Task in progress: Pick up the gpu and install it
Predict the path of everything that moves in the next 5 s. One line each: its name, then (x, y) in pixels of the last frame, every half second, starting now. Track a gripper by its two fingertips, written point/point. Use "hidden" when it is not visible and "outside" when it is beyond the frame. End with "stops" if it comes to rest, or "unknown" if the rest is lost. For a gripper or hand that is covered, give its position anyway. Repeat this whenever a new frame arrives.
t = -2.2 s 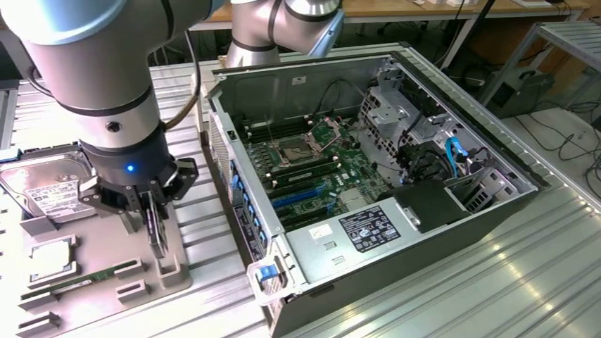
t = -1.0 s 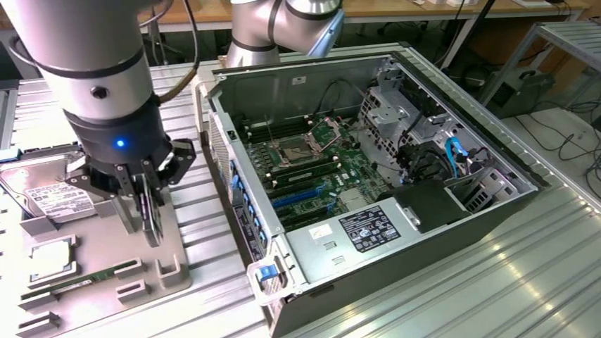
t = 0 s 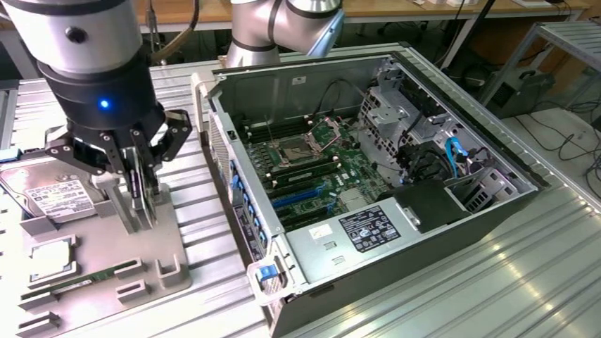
graphics card: (142, 189) (139, 180) (136, 172) (133, 164) (130, 155) (127, 146) (134, 144) (142, 142) (151, 140) (162, 137) (171, 135)
gripper: (152, 183)/(137, 186) (149, 174)/(133, 177) (146, 165)/(129, 169) (144, 159)/(126, 163) (142, 153)/(124, 156) (139, 146)/(121, 149) (145, 144)/(126, 147) (155, 142)/(136, 145) (163, 140)/(145, 144) (171, 139)/(154, 142) (179, 137)/(162, 140)

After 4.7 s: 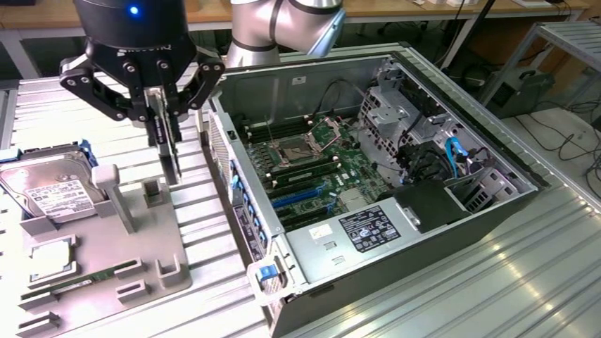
graphics card: (166, 136) (174, 134) (182, 133) (190, 131) (199, 130) (209, 128) (220, 126) (230, 124) (241, 123) (252, 121) (254, 121)
gripper: (174, 138)/(157, 141) (182, 137)/(165, 140) (188, 135)/(172, 138) (196, 134)/(179, 137) (204, 132)/(188, 135) (213, 130)/(197, 133) (222, 128)/(207, 132) (231, 126)/(216, 129) (240, 124)/(226, 127) (249, 122)/(235, 125) (249, 122)/(235, 125)

